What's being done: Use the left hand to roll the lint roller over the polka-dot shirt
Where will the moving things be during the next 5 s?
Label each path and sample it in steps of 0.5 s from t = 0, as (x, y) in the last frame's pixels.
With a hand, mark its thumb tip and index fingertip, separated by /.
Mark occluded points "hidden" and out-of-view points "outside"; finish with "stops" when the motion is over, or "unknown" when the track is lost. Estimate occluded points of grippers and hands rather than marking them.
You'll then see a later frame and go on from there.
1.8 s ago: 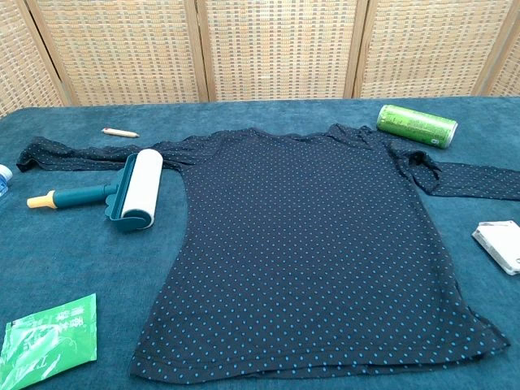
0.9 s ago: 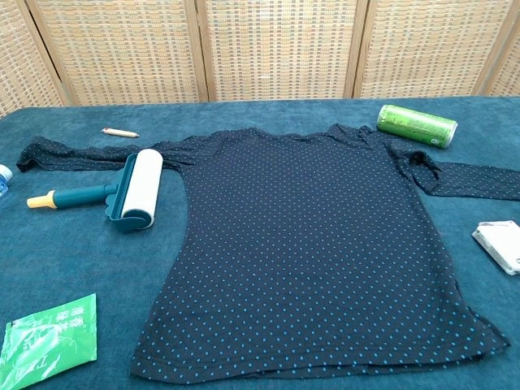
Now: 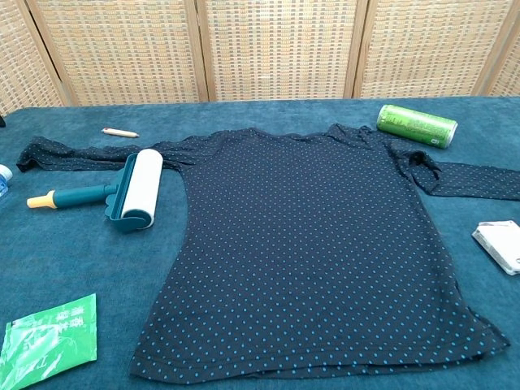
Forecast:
teal lint roller: (119, 193) (119, 193) (119, 193) (119, 193) (119, 193) (116, 194) (129, 178) (153, 152) (184, 158) (202, 174) (226, 186)
five-fingered robot hand: (0, 149)/(4, 126) (23, 166)/(30, 142) (44, 182)/(52, 159) (57, 195)/(65, 176) (62, 206)/(71, 187) (62, 215)/(66, 194) (70, 184)/(74, 163) (87, 149)/(93, 126) (124, 155)/(128, 133) (143, 176)/(147, 155) (166, 191)/(170, 169)

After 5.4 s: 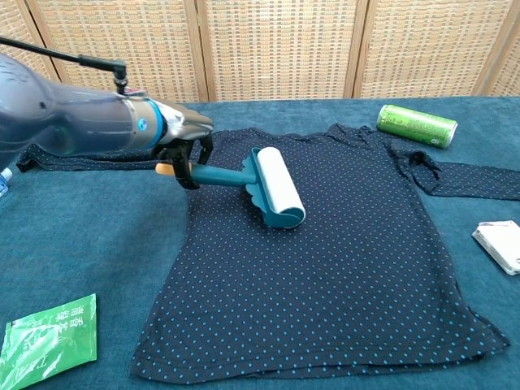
teal lint roller: (256, 184) (289, 183) (264, 186) (205, 184) (212, 183) (257, 182) (270, 181) (218, 179) (149, 175) (127, 186) (124, 188)
five-fingered robot hand: (197, 187)/(201, 166) (230, 187)/(234, 165) (204, 188)/(210, 166) (147, 182)/(154, 161) (151, 184)/(159, 163) (196, 187)/(202, 165) (209, 183)/(215, 162) (159, 179)/(166, 159) (89, 172)/(96, 152) (60, 177)/(95, 122) outside

